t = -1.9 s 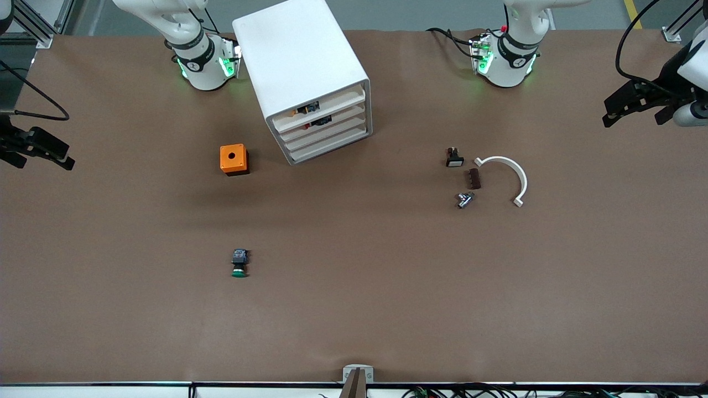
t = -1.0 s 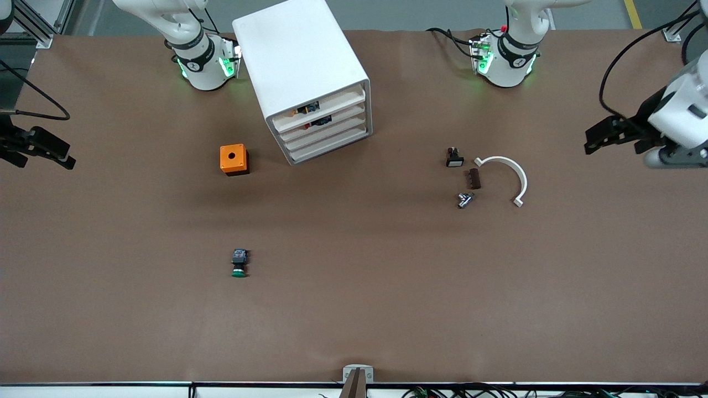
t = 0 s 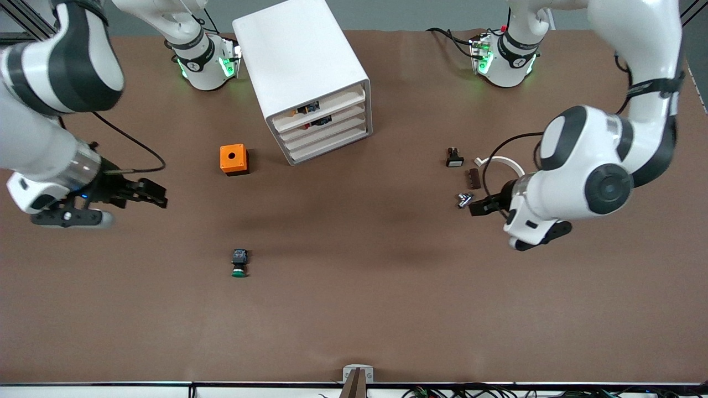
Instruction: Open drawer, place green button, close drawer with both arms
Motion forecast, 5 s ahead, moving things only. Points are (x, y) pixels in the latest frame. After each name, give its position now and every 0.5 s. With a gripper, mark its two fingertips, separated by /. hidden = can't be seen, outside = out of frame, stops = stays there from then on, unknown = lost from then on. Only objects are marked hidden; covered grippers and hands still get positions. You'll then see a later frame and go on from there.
green push button: (239, 263) (239, 263) (239, 263) (239, 263) (239, 263) (238, 264) (240, 258) (254, 235) (267, 212) (301, 188) (332, 172)
white drawer: (320, 119) (320, 119) (320, 119) (320, 119) (320, 119) (320, 119) (321, 123) (326, 133) (331, 144) (334, 149) (334, 150)
robot's left gripper: (472, 207)/(504, 194) (411, 216)/(431, 192) (381, 199)/(389, 171) (361, 187)/(359, 163) (345, 163)/(340, 146) (337, 146)/(333, 134) (330, 135)/(327, 127) (330, 136)/(329, 133) (343, 166)/(342, 163) (346, 181)/(345, 172) (369, 209)/(364, 184)
robot's right gripper: (127, 204)/(165, 205) (199, 236)/(230, 241) (229, 251)/(256, 255) (229, 252)/(256, 255) (231, 254)/(253, 256) (232, 260)/(243, 261) (228, 261)/(240, 263) (221, 247)/(234, 251) (257, 203)/(268, 212) (306, 169)/(313, 181) (337, 162)/(342, 173)

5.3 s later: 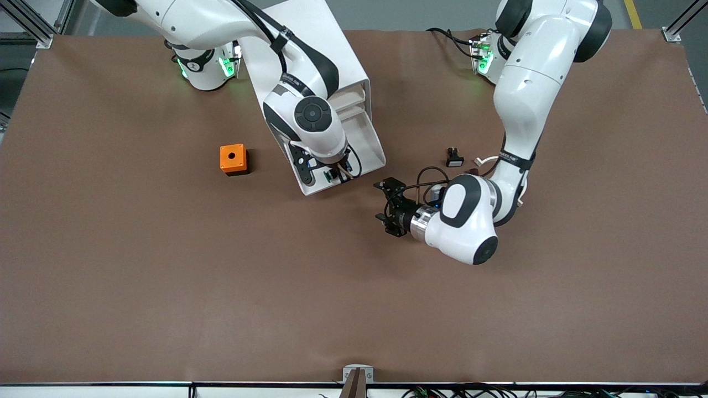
green push button: (336, 170) (337, 171) (337, 172) (336, 172) (335, 172) hidden hidden hidden (319, 130) stops
white drawer: (334, 150) (334, 150) (334, 150) (334, 150) (332, 146) (327, 135) (322, 125) (320, 119) stops
robot's left gripper: (377, 214)/(376, 185) (386, 210)/(393, 178) (377, 209)/(389, 180) (359, 211)/(380, 190) (337, 190)/(360, 173) (317, 161)/(339, 144) (312, 154)/(333, 136) (340, 194)/(362, 171) (415, 203)/(442, 178) (487, 183)/(521, 162) (551, 167)/(590, 147)
robot's right gripper: (338, 162)/(343, 174) (317, 158)/(330, 186) (245, 176)/(269, 204) (157, 202)/(190, 221) (89, 199)/(129, 210) (45, 186)/(90, 192) (23, 176)/(66, 180) (27, 157)/(70, 158) (28, 153)/(71, 154) stops

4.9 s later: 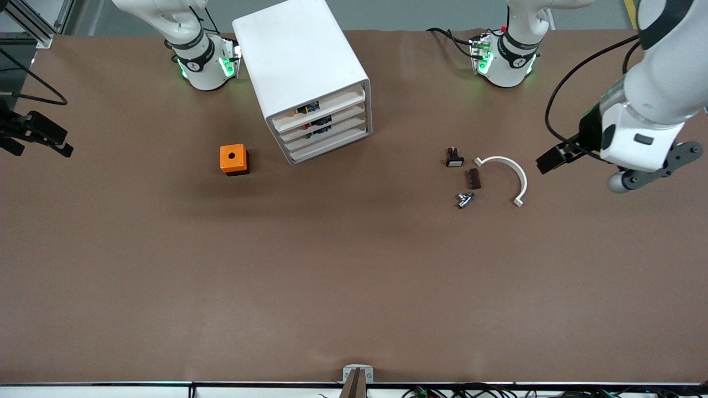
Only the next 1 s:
robot's left gripper: (541, 169)/(580, 150) (589, 147)/(633, 133) (605, 119)/(653, 111)

